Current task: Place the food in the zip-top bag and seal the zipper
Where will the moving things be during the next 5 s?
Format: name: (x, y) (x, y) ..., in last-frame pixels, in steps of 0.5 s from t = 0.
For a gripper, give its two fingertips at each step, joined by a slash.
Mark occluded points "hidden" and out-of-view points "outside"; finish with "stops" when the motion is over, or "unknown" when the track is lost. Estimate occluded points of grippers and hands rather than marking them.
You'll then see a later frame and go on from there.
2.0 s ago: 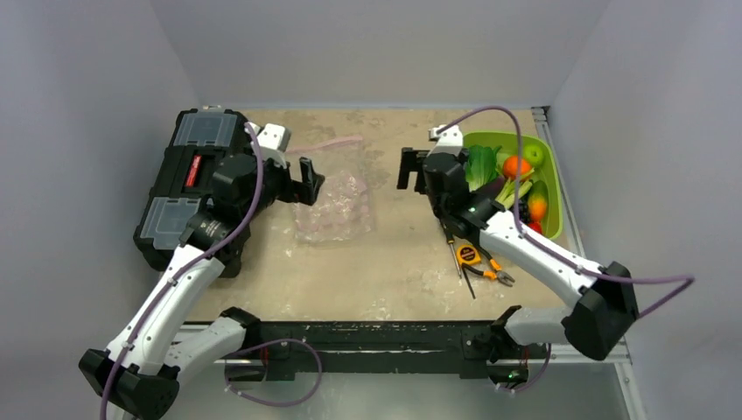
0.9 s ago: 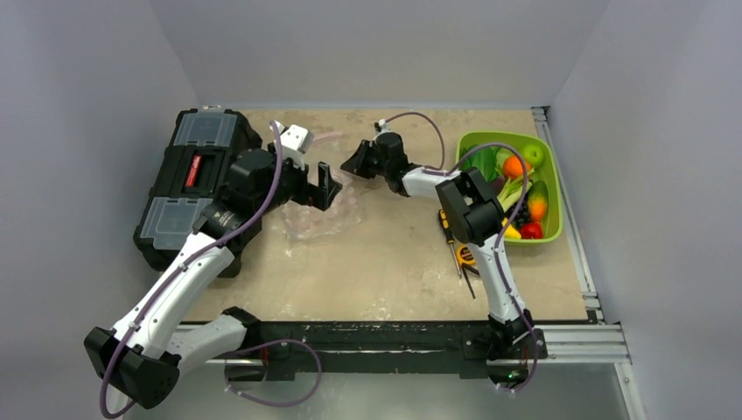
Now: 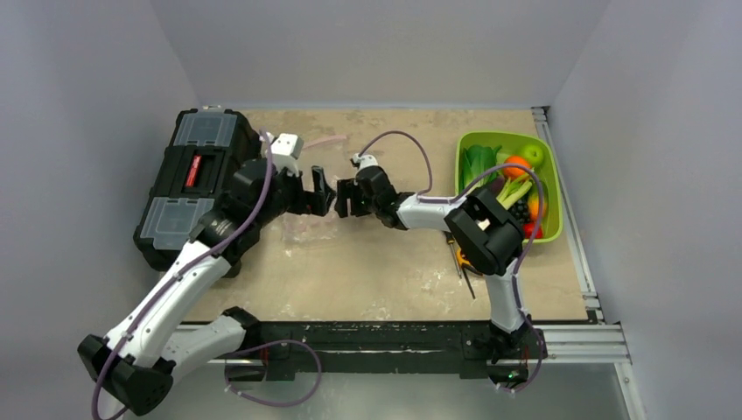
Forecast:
clear zip-top bag: (315, 190) (341, 203) (364, 225) (366, 216) (343, 225) (342, 225) (342, 225) (342, 225) (347, 217) (355, 190) (360, 184)
robot's left gripper: (301, 185)/(334, 191) (285, 247)/(313, 241) (315, 230)/(342, 220) (348, 229)/(371, 253) (343, 226)/(345, 230) (339, 227)/(340, 227) (338, 226)/(338, 227) (338, 227)/(338, 227) (338, 228)/(339, 230) (313, 229)/(342, 255) (311, 216)/(338, 211)
robot's right gripper: (337, 206)/(354, 203) (361, 214)/(361, 214) (377, 229)/(377, 229) (363, 209)/(363, 209) (363, 215)/(385, 222) (399, 167)/(426, 180) (410, 186)/(435, 200) (402, 189)/(420, 215) (402, 194)/(403, 196) (385, 132)/(385, 132) (361, 163)/(361, 163)

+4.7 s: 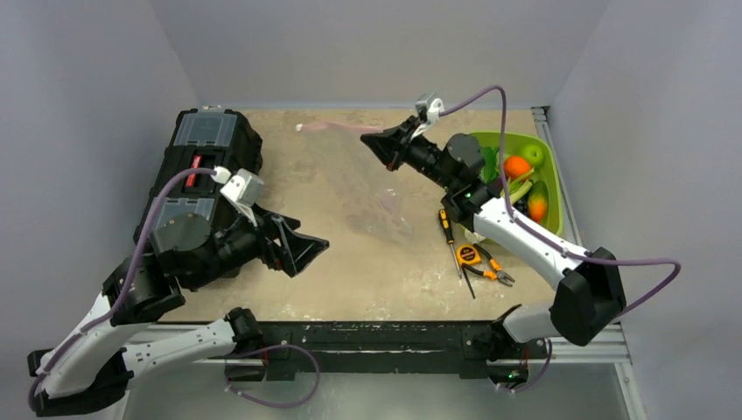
clear zip-top bag: (359, 178) (360, 189) (361, 201) (362, 210) (362, 212) (369, 215) (388, 221) (354, 198) (318, 189) (311, 210) (325, 228)
robot's left gripper: (302, 223)/(328, 242) (324, 214)/(339, 193) (333, 202)/(335, 182) (337, 192)/(337, 179) (334, 199)/(334, 184) (337, 198)/(337, 190) (344, 196)/(344, 191) (336, 197)/(336, 197) (275, 176)/(275, 176) (349, 211)/(349, 211) (370, 232)/(370, 232)
robot's right gripper: (363, 136)/(363, 136) (361, 179)/(361, 179) (362, 191)/(362, 191) (361, 194)/(361, 194) (361, 195)/(361, 195) (360, 197)/(360, 197) (353, 206)/(353, 206) (343, 224)/(351, 212) (345, 226)/(367, 209) (364, 209)/(385, 207) (382, 211)/(395, 214)

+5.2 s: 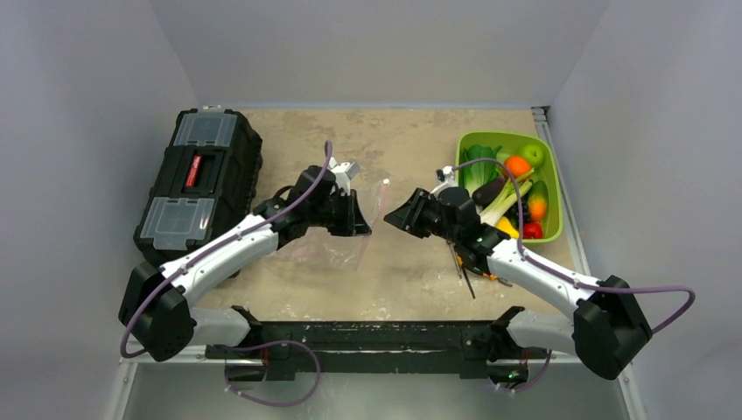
clear zip-top bag: (328, 229) (327, 230) (327, 230) (326, 230) (316, 244) (314, 244) (311, 242) (308, 236) (305, 225) (313, 215) (312, 213)
robot's left gripper: (371, 230)/(371, 230) (370, 231)/(370, 231) (371, 232)/(371, 232) (371, 232)/(371, 232) (351, 232)/(370, 235) (350, 223)/(362, 227) (350, 225)/(358, 228) (340, 214)/(348, 218) (335, 213)/(335, 213) (337, 196)/(337, 196) (325, 198)/(335, 202)
robot's right gripper: (385, 218)/(390, 221) (383, 213)/(388, 215) (385, 205)/(388, 207) (377, 208)/(381, 211) (361, 223)/(361, 223) (359, 219)/(359, 219) (360, 220)/(360, 220) (352, 220)/(352, 220) (357, 218)/(357, 218) (359, 208)/(359, 208) (348, 211)/(348, 211)

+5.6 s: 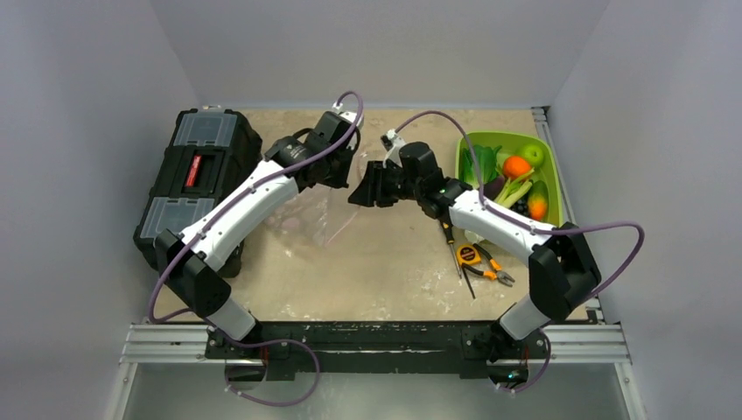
clear zip-top bag: (311, 209) (301, 216) (304, 216) (304, 216) (308, 216) (314, 215) (318, 213) (324, 213) (328, 214) stops
celery stalk: (497, 207) (497, 207) (497, 207) (497, 207) (497, 194) (454, 169) (377, 148) (369, 129) (352, 148) (357, 182) (358, 213)
robot's left gripper: (340, 179)/(340, 179) (337, 189)/(337, 189) (342, 192)/(342, 192) (344, 194)/(344, 194) (344, 194)/(344, 194) (352, 193)/(352, 193) (363, 194)/(363, 194) (360, 183)/(360, 183) (358, 181)/(358, 181) stops
robot's right gripper: (351, 199)/(358, 198) (432, 154)/(461, 163) (497, 180)/(517, 200) (494, 196)/(504, 208) (494, 200)/(498, 205) (454, 152)/(459, 152) (377, 142)/(380, 139) (359, 140)/(362, 137) (345, 152)/(348, 148) (360, 183)/(365, 176) (354, 166)/(366, 155)

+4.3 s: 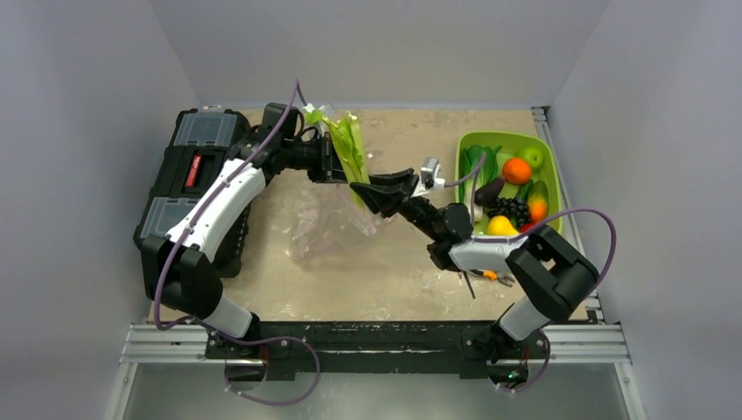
clear zip-top bag: (333, 215) (334, 216) (328, 210) (329, 208) (329, 206) (324, 208) (311, 217) (306, 215) (309, 214) (313, 218) (312, 219)
celery stalk: (354, 168) (365, 209) (344, 220) (343, 220) (339, 220) (335, 227) (316, 244) (313, 237) (313, 238) (315, 243) (313, 245)
robot's left gripper: (356, 179)/(356, 179) (355, 177)/(355, 177) (350, 176)/(350, 176) (347, 175)/(347, 175) (347, 179)/(347, 179) (318, 177)/(318, 177) (310, 199)/(310, 199) (318, 193)/(318, 193) (320, 189)/(320, 189) (324, 198)/(324, 198) (324, 204)/(324, 204)
robot's right gripper: (353, 183)/(356, 178) (358, 169)/(369, 157) (359, 166)/(374, 158) (369, 178)/(384, 173) (363, 175)/(363, 175) (330, 158)/(330, 158) (326, 190)/(326, 190) (326, 192)/(334, 189) (358, 207)/(374, 199) (447, 162)/(472, 170) (461, 157)/(485, 163)

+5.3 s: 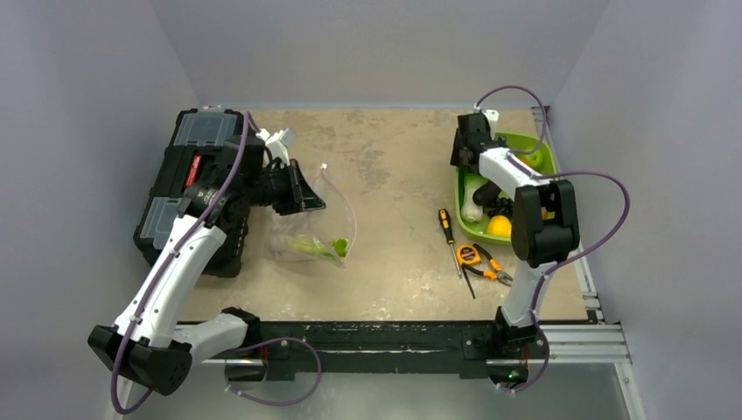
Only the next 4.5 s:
clear zip-top bag: (312, 220) (312, 221) (313, 223) (315, 225) (318, 226) (333, 225) (338, 225) (337, 224) stops
celery stalk: (312, 246) (311, 247) (311, 248) (314, 249) (316, 249) (336, 249) (342, 249) (341, 249) (336, 248) (334, 246)
bok choy: (477, 180) (474, 180) (476, 171) (438, 161) (371, 152) (337, 189) (333, 208) (334, 206) (331, 209) (330, 215)
robot's right gripper: (465, 160)/(489, 165) (465, 166)/(489, 170) (476, 159)/(476, 159) (485, 124)/(486, 124) (376, 149)/(376, 148) (335, 197)/(335, 196) (340, 208)/(340, 204) (340, 216)/(346, 186) (346, 229)/(354, 186) (330, 211)/(331, 211)

